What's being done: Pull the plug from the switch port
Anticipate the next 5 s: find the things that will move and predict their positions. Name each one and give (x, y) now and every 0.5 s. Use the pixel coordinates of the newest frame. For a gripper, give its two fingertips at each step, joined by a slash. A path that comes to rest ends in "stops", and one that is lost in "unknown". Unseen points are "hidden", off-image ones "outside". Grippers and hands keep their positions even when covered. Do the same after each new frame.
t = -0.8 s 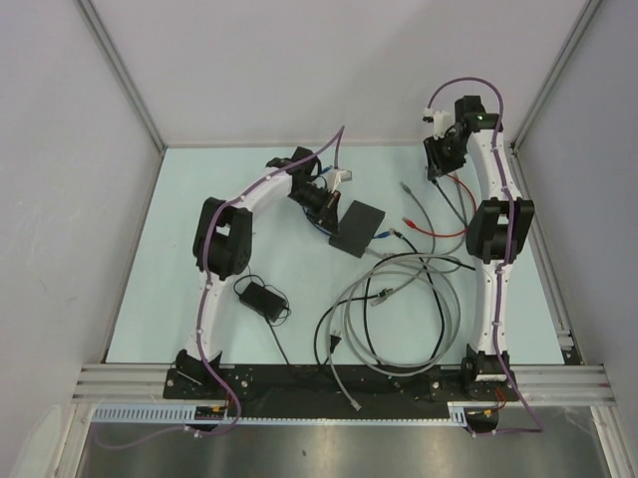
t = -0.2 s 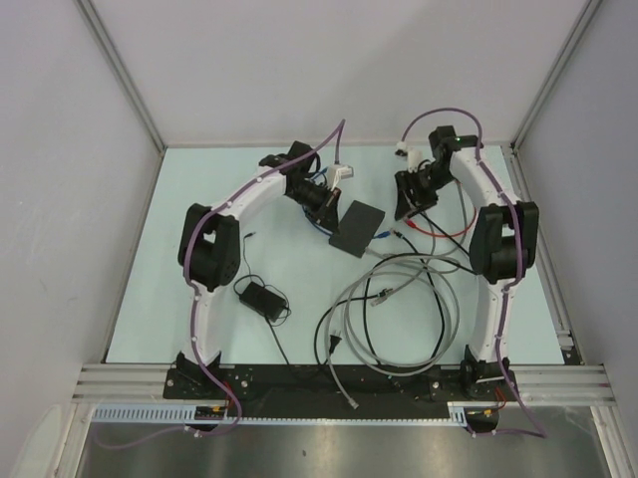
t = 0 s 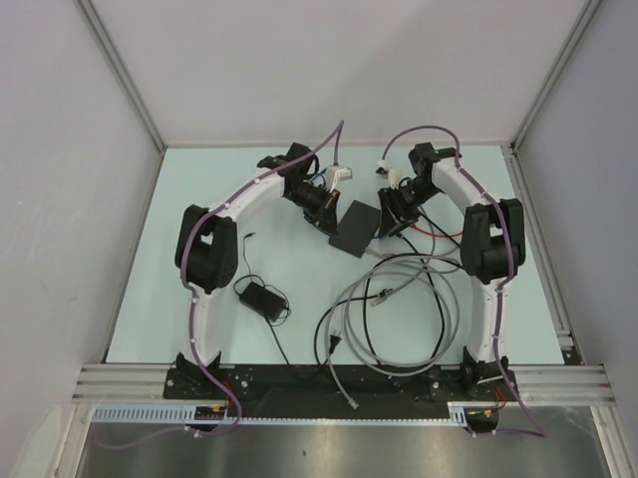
robot's left gripper: (339, 235)/(339, 235) (340, 250)/(340, 250) (344, 251)/(344, 251) (345, 249)/(345, 249) (342, 254)/(342, 254) (350, 237)/(350, 237) (349, 243)/(349, 243) (349, 244)/(349, 244) (345, 253)/(345, 253) (341, 257)/(341, 257) (332, 229)/(332, 229)
robot's right gripper: (380, 237)/(389, 235) (377, 248)/(384, 248) (372, 251)/(377, 253) (370, 251)/(375, 253) (367, 252)/(371, 254) (368, 251)/(372, 253) (369, 250)/(372, 252) (366, 250)/(368, 251) (370, 252)/(372, 252) (376, 246)/(377, 245) (410, 184)/(412, 184)

